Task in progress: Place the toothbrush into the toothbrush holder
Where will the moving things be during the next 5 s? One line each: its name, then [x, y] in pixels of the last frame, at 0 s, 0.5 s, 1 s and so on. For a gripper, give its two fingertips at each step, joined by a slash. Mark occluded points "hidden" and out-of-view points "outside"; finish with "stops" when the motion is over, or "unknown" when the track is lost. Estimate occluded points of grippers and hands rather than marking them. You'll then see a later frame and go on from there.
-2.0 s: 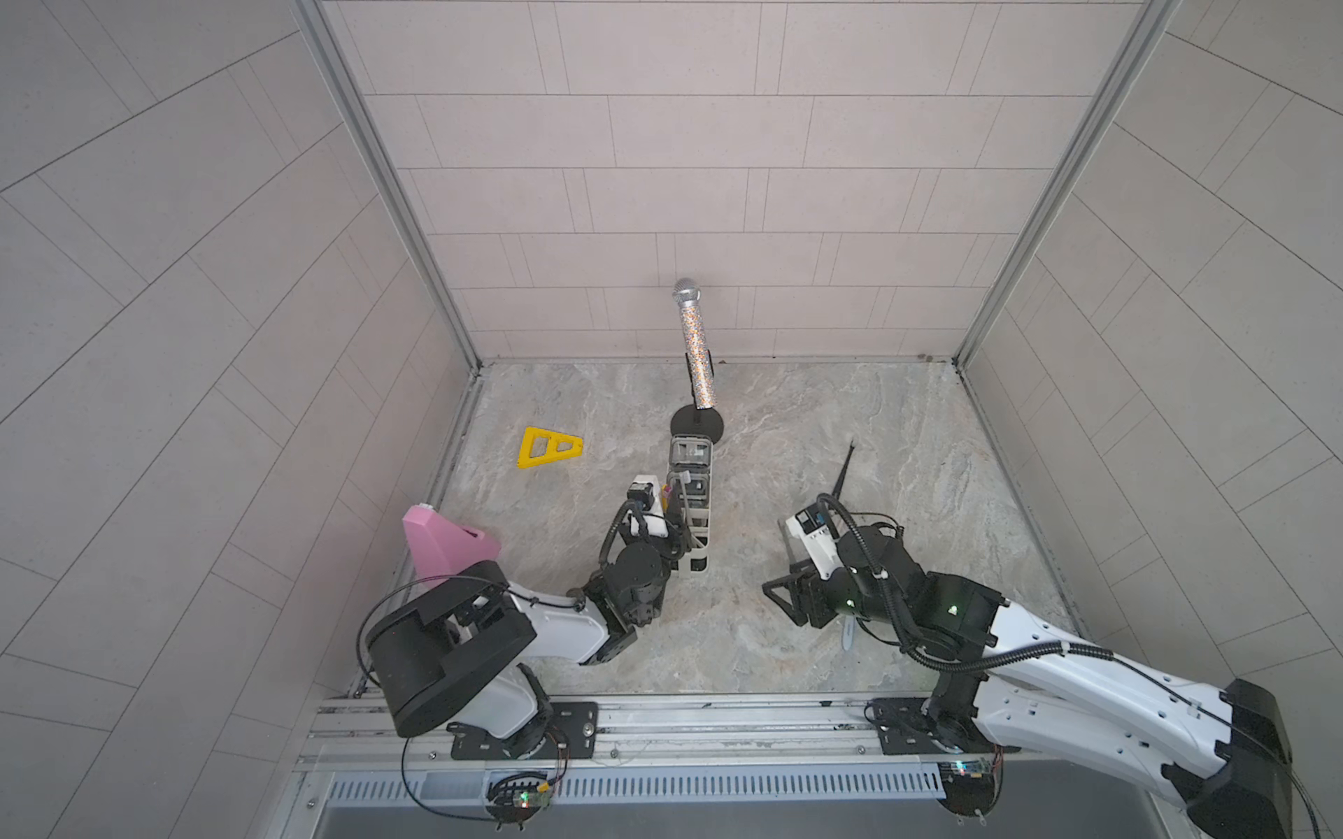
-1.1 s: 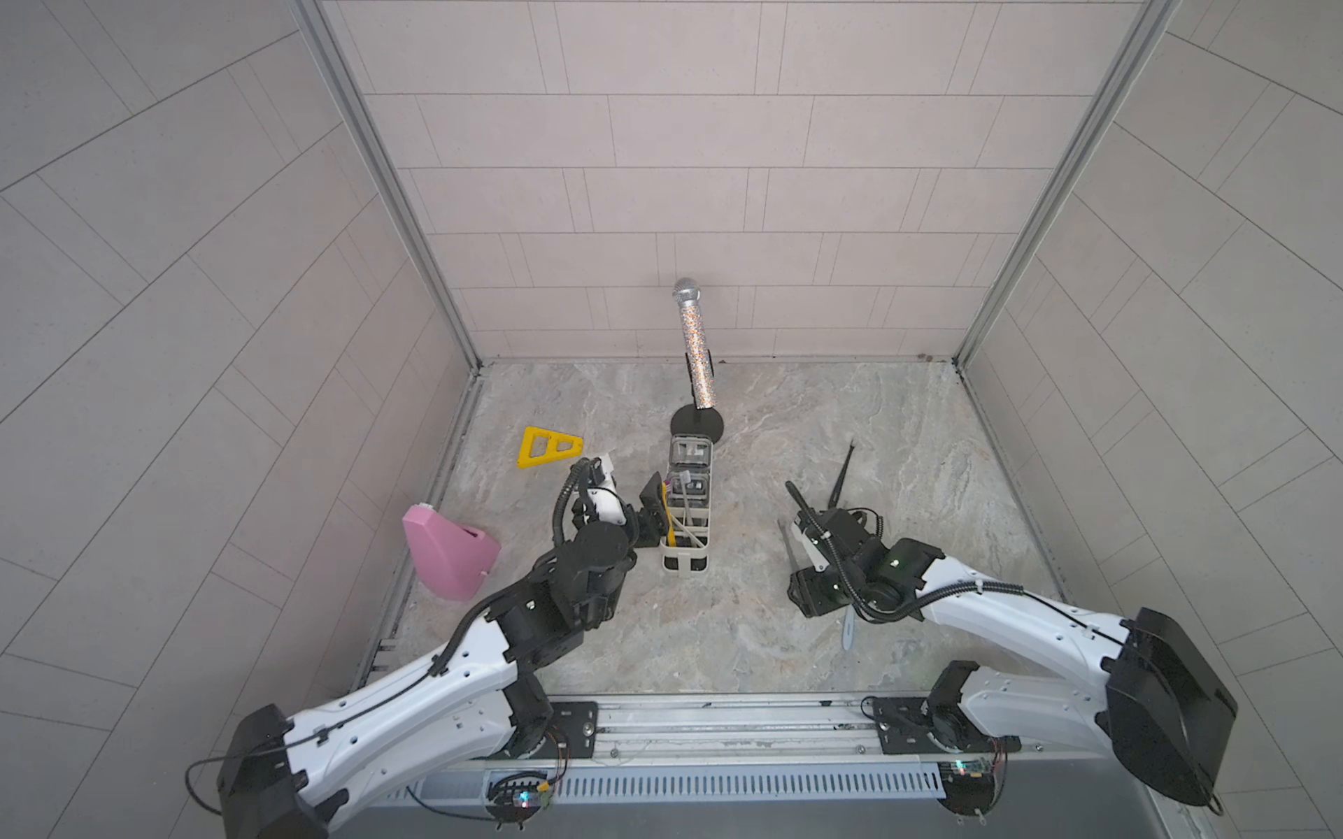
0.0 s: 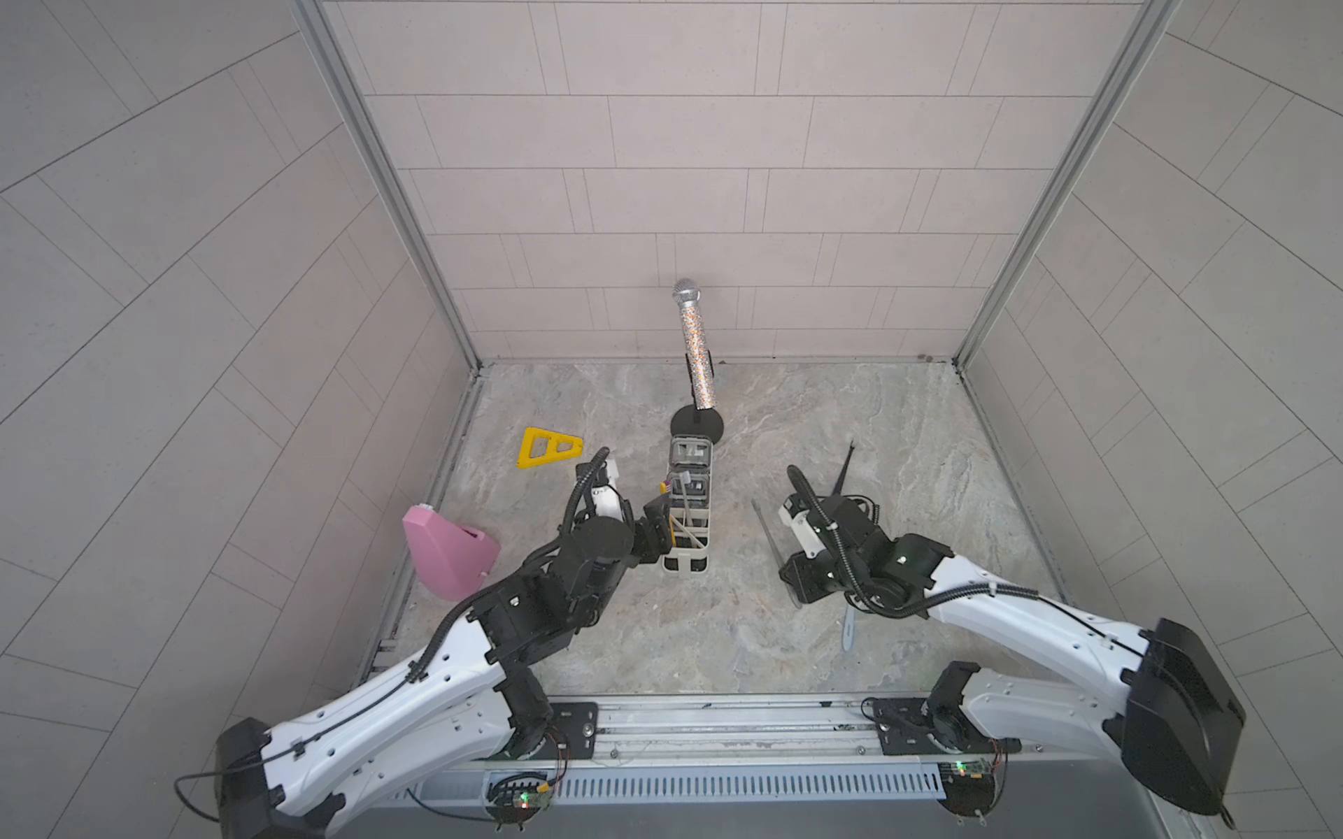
grey toothbrush: [774, 550] [766, 542] [749, 550] [734, 551] [712, 546] [683, 520] [684, 512] [684, 514] hidden hidden hidden
left gripper: [663, 497]/[671, 501] [717, 499]/[727, 493] [738, 502]/[750, 497] [730, 498]/[737, 497] [710, 492]/[718, 491] [674, 468]/[680, 468] [672, 468]/[678, 468] [674, 478]/[680, 478] [675, 485]/[681, 485] stops
right gripper: [781, 573]/[787, 579] [766, 563]/[771, 569] [750, 570]/[755, 576] [746, 579]/[764, 597] [747, 586]/[788, 622] [753, 580]/[794, 619] stops

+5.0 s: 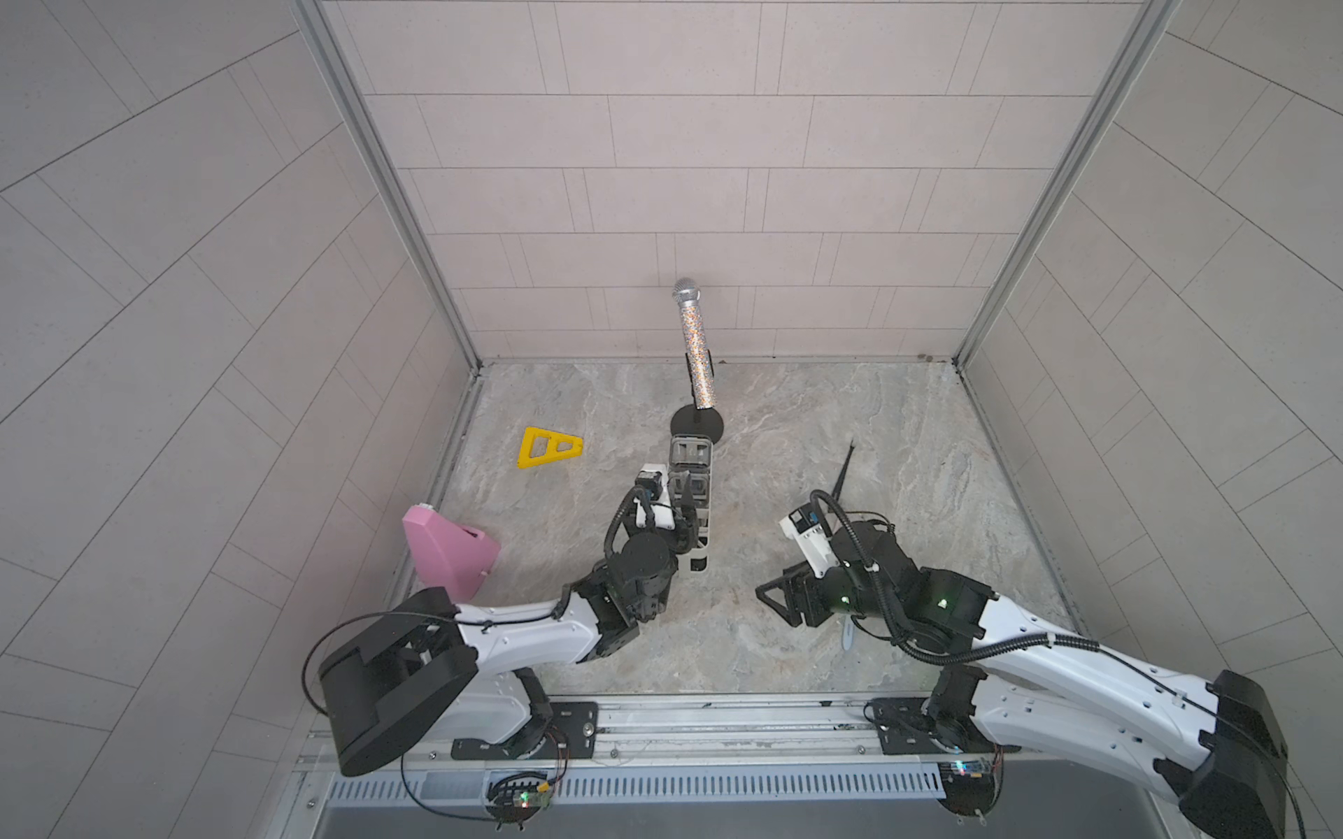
black toothbrush: [842, 476] [842, 476] [832, 475] [815, 478] [787, 505] [770, 533] [755, 541] [751, 541] [725, 531] [701, 493] [701, 491]
left gripper: [669, 493]/[688, 493] [671, 478]/[690, 476] [666, 491]/[683, 485] [664, 500]/[678, 491] [673, 503]/[688, 495] [713, 499]/[730, 491] [747, 497]/[766, 491] [747, 495]/[755, 491] [724, 486]/[732, 484] [699, 454]/[705, 454] [700, 464]/[707, 464]
right gripper: [755, 589]/[795, 625] [797, 529]/[820, 558] [812, 501]/[827, 515] [811, 487]/[821, 492] [790, 511]/[796, 520] [781, 554]/[787, 562] [766, 564]/[770, 571] [760, 566]/[766, 575] [758, 572]/[806, 612] stops

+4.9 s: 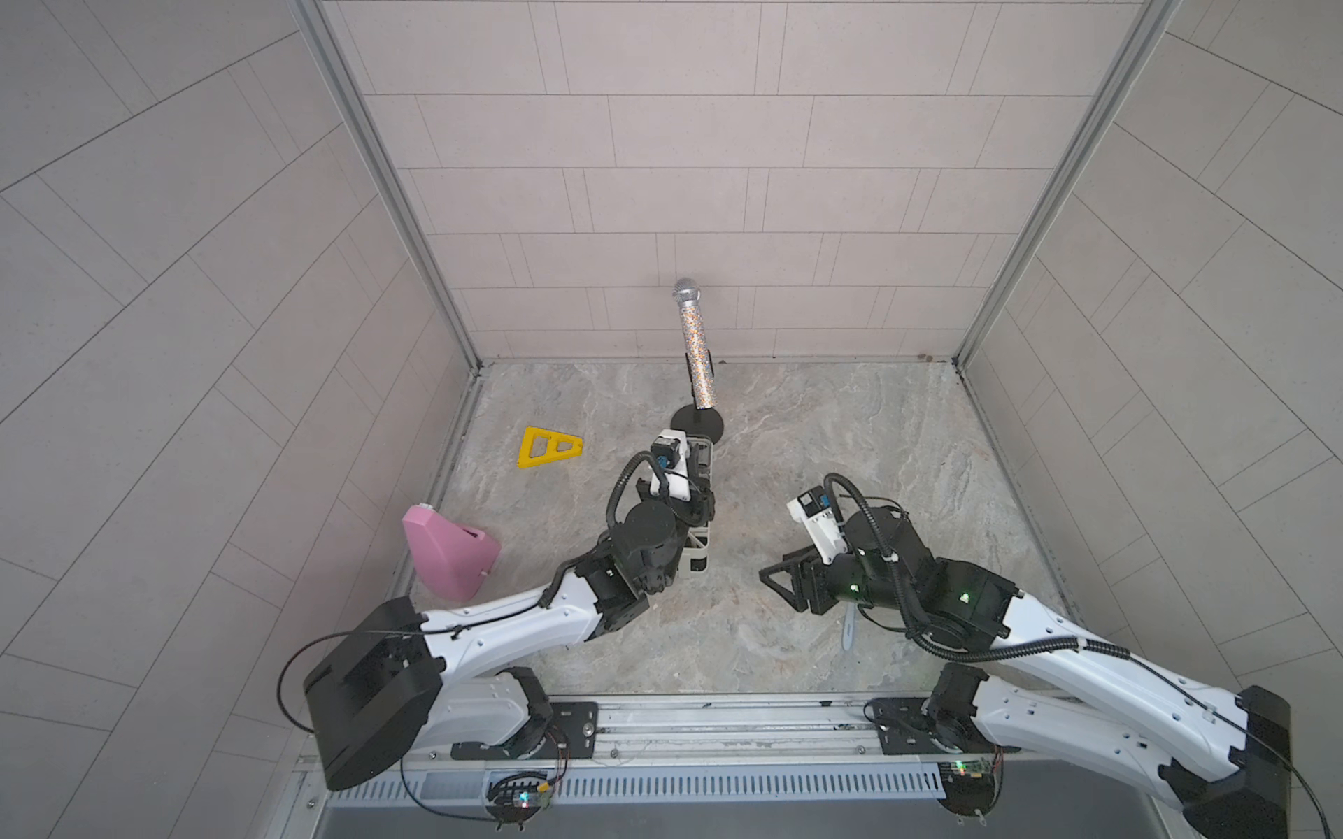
pink toothbrush: hidden hidden hidden hidden hidden [829, 550] [825, 550] [810, 550] [789, 545] [768, 539] [755, 543]
left gripper: [699, 461]/[705, 461] [707, 475]/[713, 475] [707, 478]/[713, 478] [699, 474]/[717, 472] [701, 458]/[726, 453] [713, 466]/[735, 459] [710, 496]/[729, 490] [704, 501]/[723, 494] [722, 504]/[741, 498] [743, 508]/[764, 502] [750, 505]/[766, 500]
right gripper: [760, 573]/[802, 610] [760, 573]/[802, 611] [760, 573]/[802, 612] [761, 573]/[802, 612] [782, 567]/[818, 600] [822, 549]/[842, 569] [812, 546]/[827, 560] [805, 557]/[814, 566] [786, 556]/[793, 563] [765, 553]/[770, 560] [753, 557]/[757, 565]

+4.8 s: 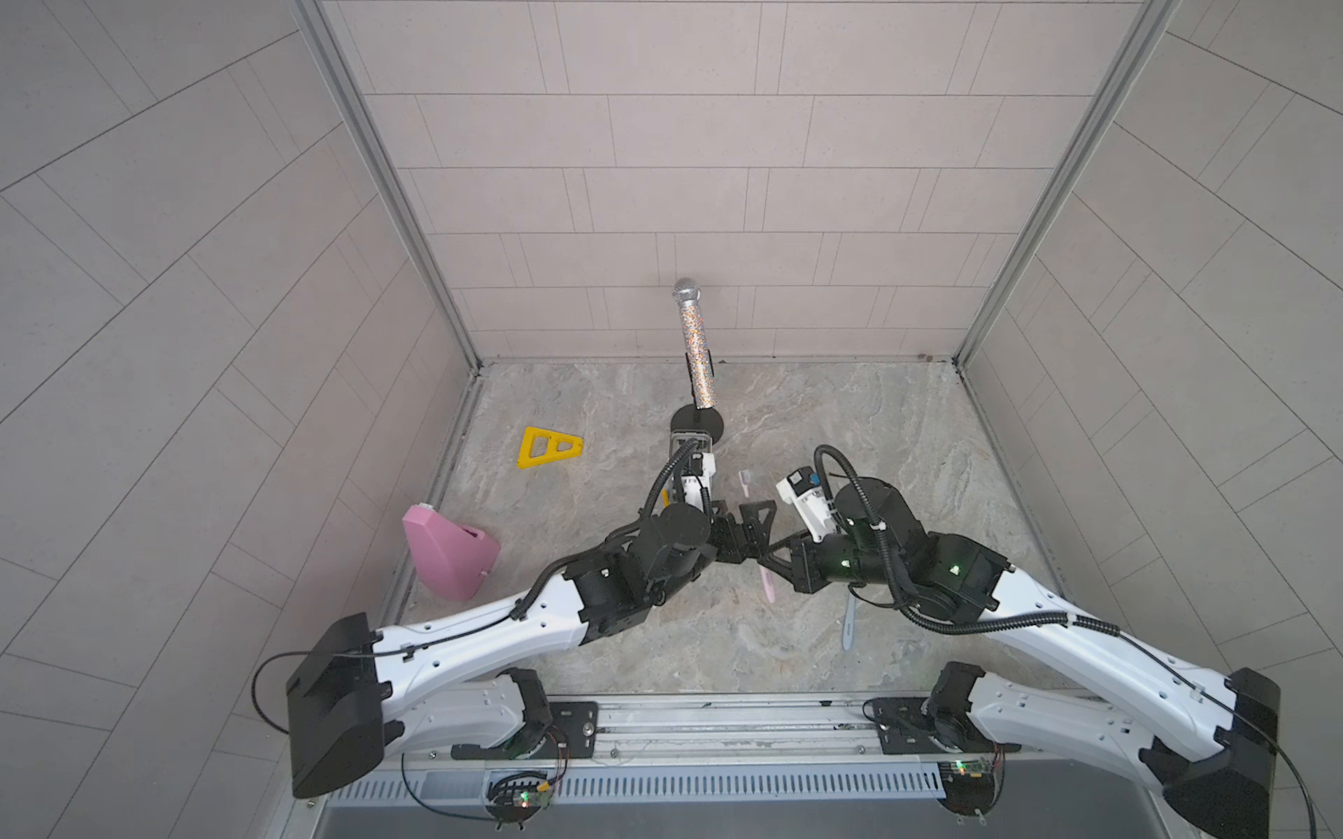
pink toothbrush: [758, 537] [751, 550] [732, 543] [706, 528] [690, 514] [690, 509] [690, 515] [690, 524] [728, 559] [747, 579] [745, 581]
left gripper: [753, 510]/[774, 503] [745, 500]/[757, 496] [726, 488]/[734, 486] [701, 476]/[708, 474] [685, 465]/[692, 465] [684, 465]/[690, 465] [684, 473]/[690, 473] [684, 482]/[690, 482] [677, 477]/[697, 476] [671, 472]/[690, 468] [660, 474]/[676, 469]
right gripper: [755, 552]/[760, 558] [749, 563]/[755, 572] [748, 569]/[765, 588] [750, 574]/[783, 605] [751, 578]/[792, 615] [751, 579]/[791, 615] [751, 579]/[791, 615] [751, 579]/[791, 615] [768, 571]/[802, 606] [768, 591]/[795, 616] [745, 603]/[767, 620]

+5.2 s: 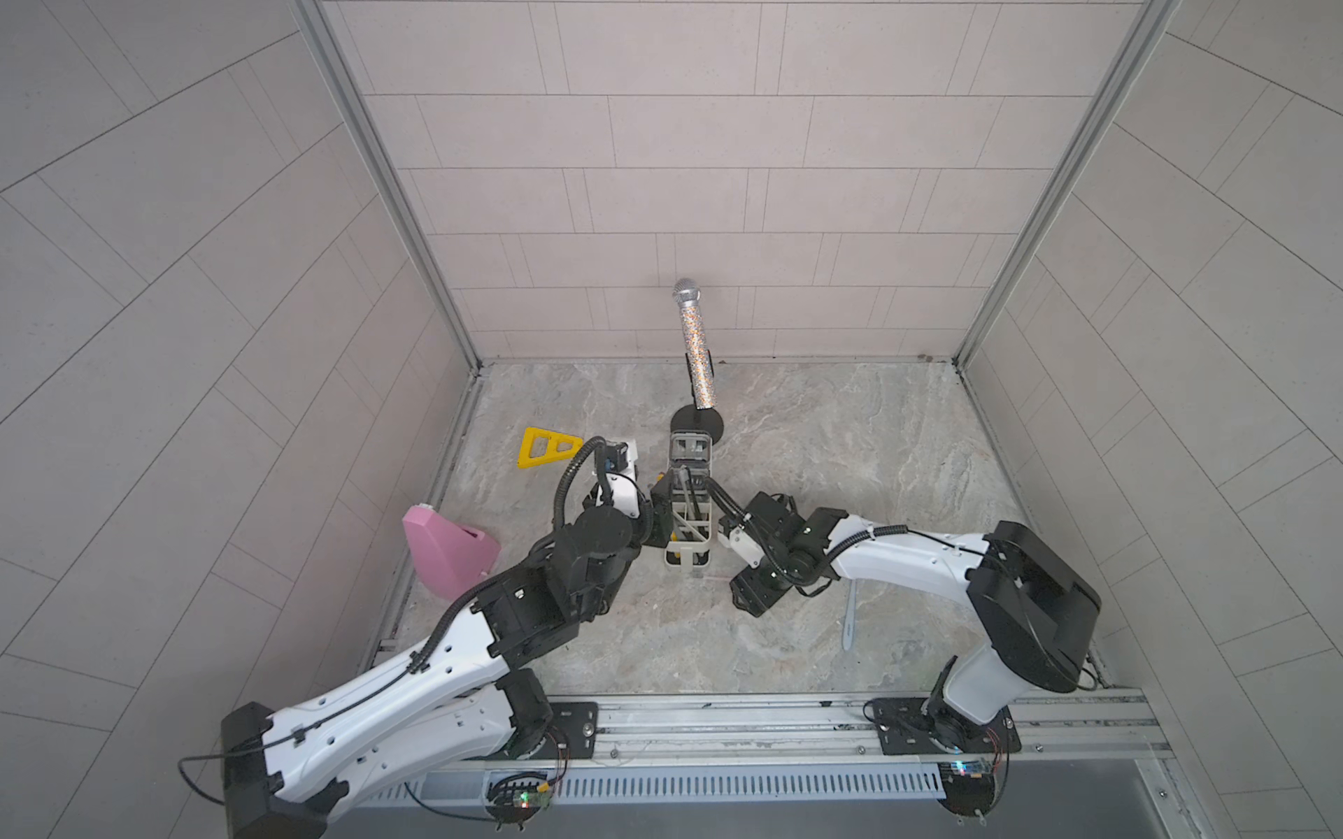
pink toothbrush: [745, 581] [745, 581] [760, 591] [779, 600] [782, 602] [781, 599] [780, 597] [779, 595] [778, 591] [767, 577] [760, 571]
left gripper: [655, 476]/[669, 472] [646, 480]/[661, 474] [646, 480]/[661, 474] [644, 481]/[659, 475] [645, 486]/[660, 479] [652, 492]/[666, 486] [658, 499]/[672, 493] [663, 505]/[678, 501] [679, 511]/[694, 507] [715, 518]/[732, 515] [745, 526]/[766, 524]
right gripper: [734, 600]/[755, 615] [739, 589]/[758, 604] [761, 602]/[778, 617] [777, 613]/[792, 628] [778, 617]/[792, 632] [774, 618]/[786, 633] [773, 615]/[784, 629] [773, 612]/[782, 625] [771, 607]/[779, 621] [763, 592]/[769, 601] [755, 583]/[762, 589]

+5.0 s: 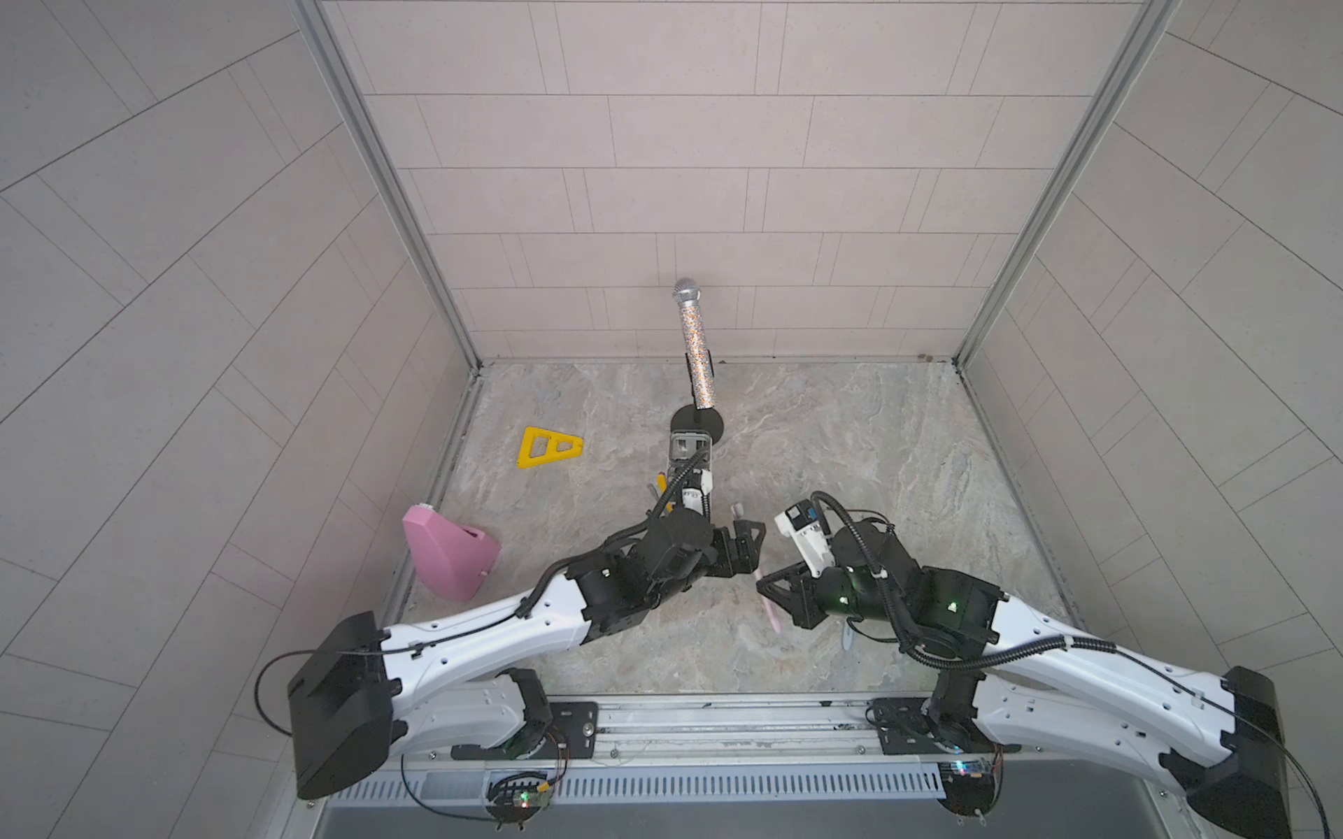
pink toothbrush: [760, 571] [753, 575] [734, 568] [696, 529] [694, 520] hidden hidden hidden [686, 514] hidden hidden
left gripper: [745, 526]/[766, 524] [751, 529]/[760, 526] [737, 522]/[745, 522] [695, 481]/[702, 481] [692, 484]/[698, 484] [698, 496]/[704, 496] [699, 502]/[705, 502] [697, 501]/[703, 501] [683, 482]/[690, 482] stops
right gripper: [755, 583]/[762, 589] [751, 589]/[758, 596] [751, 591]/[795, 631] stops

